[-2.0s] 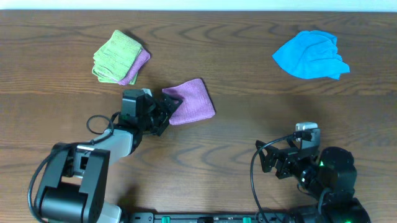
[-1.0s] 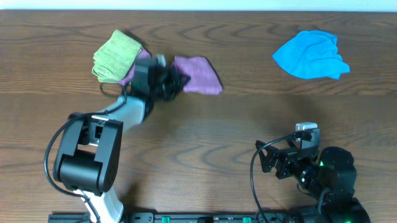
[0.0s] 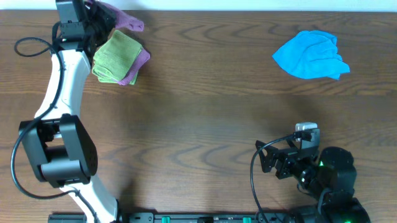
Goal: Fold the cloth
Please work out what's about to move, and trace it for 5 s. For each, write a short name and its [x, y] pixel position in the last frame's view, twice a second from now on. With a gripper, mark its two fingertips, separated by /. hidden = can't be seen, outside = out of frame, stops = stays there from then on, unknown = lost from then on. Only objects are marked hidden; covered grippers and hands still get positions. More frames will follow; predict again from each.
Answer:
folded purple cloth: [120, 16] [122, 30] [125, 39] [122, 43] [120, 46] [120, 47] [120, 47] [121, 49] [121, 51] [119, 50] [117, 50]
robot's left gripper: [113, 14]/[113, 14] [118, 30]/[118, 30] [113, 50]/[114, 49] [107, 55]/[108, 54] [97, 63]/[108, 55] [82, 59]/[95, 49] [100, 29]/[100, 29] [122, 49]/[122, 49] [123, 51]/[123, 50] [101, 45]/[125, 33] [94, 67]/[122, 56]

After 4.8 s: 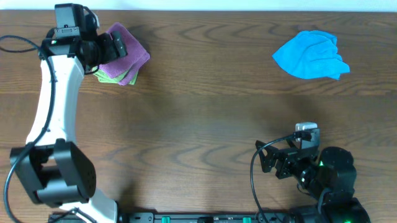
robot's left gripper: [98, 59]/[125, 49] [77, 83]/[110, 71] [80, 126]/[113, 116] [101, 143]/[133, 143] [108, 150]/[139, 153] [104, 157]/[135, 159] [103, 161]/[134, 162] [98, 161]/[129, 162] stops
robot's right gripper: [257, 142]/[285, 137] [257, 142]/[285, 138] [257, 142]/[285, 138] [257, 142]/[285, 138] [257, 142]/[285, 138] [257, 142]/[285, 138] [257, 142]/[285, 138] [257, 142]/[285, 138] [257, 142]/[285, 138] [265, 152]/[296, 149] [274, 155]/[305, 154]

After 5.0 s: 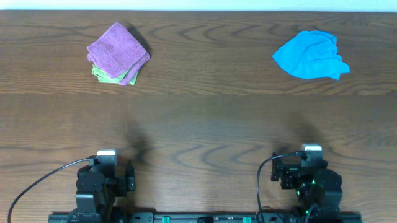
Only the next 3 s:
robot's left gripper: [98, 162]/[129, 162] [98, 162]/[130, 162] [95, 162]/[127, 161] [89, 164]/[122, 162] [91, 160]/[123, 157] stops

